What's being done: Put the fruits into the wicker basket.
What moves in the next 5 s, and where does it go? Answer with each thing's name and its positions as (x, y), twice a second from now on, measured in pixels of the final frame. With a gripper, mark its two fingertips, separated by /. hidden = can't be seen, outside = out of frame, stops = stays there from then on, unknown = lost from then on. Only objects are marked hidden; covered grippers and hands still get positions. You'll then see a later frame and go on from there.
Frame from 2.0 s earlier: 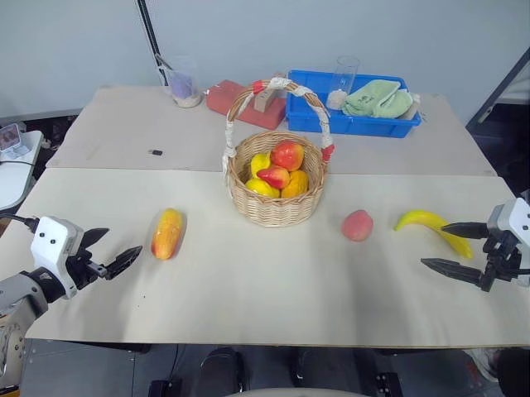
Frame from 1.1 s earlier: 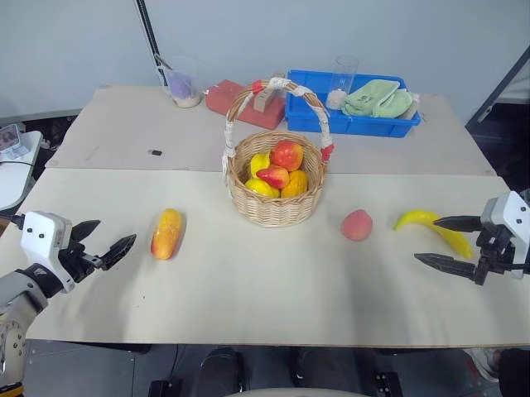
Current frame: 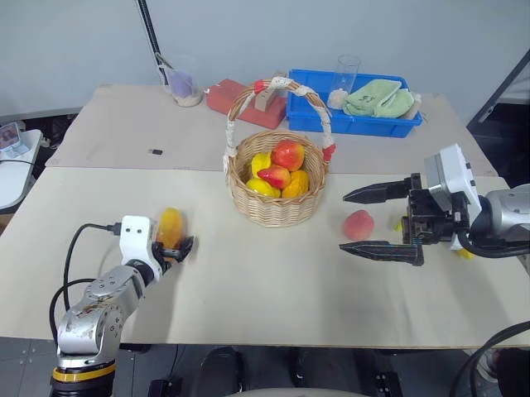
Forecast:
yellow-orange mango: (170, 232) (206, 208) (268, 172) (283, 170) (289, 185) stops
pink peach: (358, 225) (358, 225) (358, 225) (358, 225) (358, 223) (361, 211) (340, 190) (345, 199) (338, 204) (336, 199) (326, 180)
left gripper: (156, 232)/(194, 237) (193, 207)/(217, 218) (253, 163)/(274, 189) (259, 154)/(283, 184) (238, 175)/(253, 212) (245, 200)/(250, 246) (243, 197)/(250, 242) (238, 195)/(247, 240) (236, 196)/(245, 240) (232, 195)/(242, 241) (217, 186)/(229, 231)
right gripper: (343, 198)/(339, 246) (351, 200)/(345, 248) (365, 198)/(353, 245) (373, 198)/(356, 241) (385, 204)/(360, 235) (374, 208)/(348, 229) (359, 203)/(333, 219) (363, 180)/(335, 199) (350, 185)/(326, 203) (349, 195)/(332, 208) (339, 177)/(321, 192)

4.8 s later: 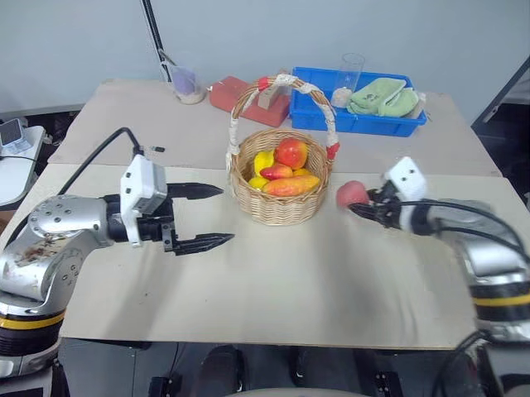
pink peach: (352, 195) (286, 156) (258, 149) (254, 156) stops
yellow banana: (436, 227) (436, 227) (436, 227) (436, 227) (436, 227) (437, 226) (434, 226) (375, 199) (302, 165) (276, 157) (281, 164)
left gripper: (224, 191)/(235, 236) (206, 179)/(220, 224) (209, 177)/(223, 223) (245, 188)/(254, 239) (282, 196)/(287, 250) (295, 198)/(298, 251) (294, 198)/(298, 251) (260, 189)/(266, 237) (217, 176)/(227, 221) (214, 169)/(229, 214) (217, 163)/(233, 207)
right gripper: (364, 193)/(348, 206) (300, 154)/(281, 170) (292, 144)/(271, 172) (379, 185)/(357, 217) (447, 213)/(422, 232) (446, 213)/(425, 230) (445, 219)/(431, 231) (391, 193)/(380, 204) (323, 160)/(314, 170) (291, 147)/(279, 157) (290, 129)/(268, 160)

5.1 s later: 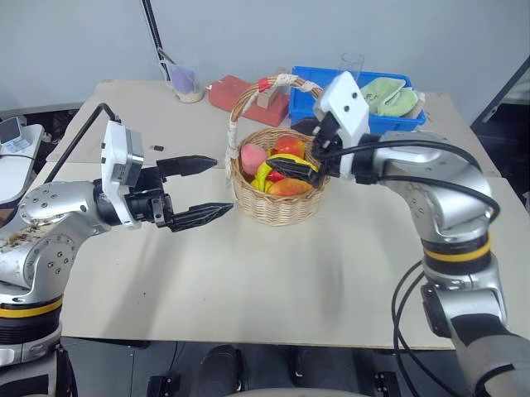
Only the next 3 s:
yellow-orange mango: (292, 184) (291, 184) (293, 184) (280, 171) (381, 182) (409, 196) (412, 198)
pink peach: (251, 158) (251, 158) (251, 158) (258, 142) (363, 150) (396, 155) (399, 156)
yellow banana: (283, 166) (280, 166) (282, 166) (280, 155) (381, 165) (408, 175) (410, 177)
wicker basket: (277, 170) (277, 170) (277, 170) (278, 158) (385, 169) (410, 178) (412, 179)
left gripper: (218, 162)/(234, 205) (227, 164)/(241, 208) (231, 163)/(245, 208) (232, 165)/(246, 209) (251, 156)/(263, 203) (254, 159)/(266, 202) (224, 169)/(240, 208)
right gripper: (291, 126)/(266, 161) (350, 148)/(320, 171) (337, 130)/(307, 144) (326, 137)/(315, 141) (439, 157)/(429, 161) (467, 169)/(445, 167) (493, 199)/(455, 211)

